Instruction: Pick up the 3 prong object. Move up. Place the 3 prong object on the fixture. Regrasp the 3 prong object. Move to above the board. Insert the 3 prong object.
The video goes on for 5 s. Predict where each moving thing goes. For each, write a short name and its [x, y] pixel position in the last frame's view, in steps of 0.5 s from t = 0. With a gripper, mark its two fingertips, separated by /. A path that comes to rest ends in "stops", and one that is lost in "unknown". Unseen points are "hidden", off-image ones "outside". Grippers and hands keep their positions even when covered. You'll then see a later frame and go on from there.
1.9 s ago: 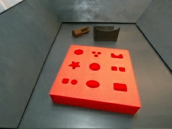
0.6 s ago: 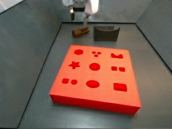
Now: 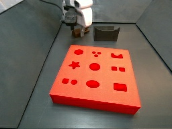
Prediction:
brown three-prong object: [80, 32] [80, 32] [80, 32] [79, 30] [79, 27] [78, 18] [77, 9] [76, 0] [83, 1] [91, 3] [99, 2]
gripper: [82, 36]/[74, 31] [80, 36]/[76, 34] [80, 36]/[76, 34] [80, 36]/[76, 33] [80, 32]/[76, 30] [80, 24]/[76, 22] [80, 14]/[75, 12] [79, 2]/[75, 0] [87, 5]/[80, 4] [96, 7]/[88, 7] [104, 8]/[96, 8]

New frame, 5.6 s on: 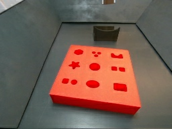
brown three-prong object: [108, 1] [108, 2] [108, 5] [107, 12] [107, 25] [107, 27] stops
gripper: [113, 3]/[105, 5] [114, 3]/[106, 4] [114, 3]/[106, 4] [112, 15]/[104, 15] [111, 29]/[104, 28] [111, 30]/[104, 30] [117, 24]/[101, 24] [120, 11]/[102, 11] [124, 1]/outside [124, 1]/outside [122, 1]/outside

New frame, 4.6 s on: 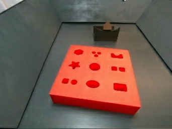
brown three-prong object: [107, 28] [107, 28] [107, 28] [107, 28] [107, 28] [107, 28] [107, 28] hidden hidden hidden [107, 17]
gripper: [123, 1]/outside [122, 1]/outside outside outside outside outside [116, 11]/[99, 11] [114, 23]/[98, 23] [114, 29]/[98, 29] [109, 28]/[102, 29] [110, 19]/[102, 19]

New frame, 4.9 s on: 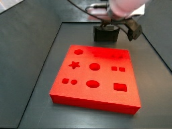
brown three-prong object: [107, 20] [106, 7] [105, 0] hidden hidden hidden hidden hidden [91, 0] [93, 3] [92, 14]
gripper: [110, 21]/[102, 21] [110, 9]/[103, 9] outside outside outside outside outside outside outside outside [101, 11]/[90, 8]

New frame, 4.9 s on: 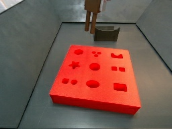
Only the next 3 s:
brown three-prong object: [92, 12] [94, 21] [95, 29] [96, 36] [97, 39] [100, 39] [95, 46]
gripper: [101, 11]/[90, 7] [101, 22]/[92, 18] [98, 36]/[92, 30] [100, 39]/[95, 34] [101, 41]/[96, 35] [104, 41]/[99, 36] [98, 49]/[94, 44]

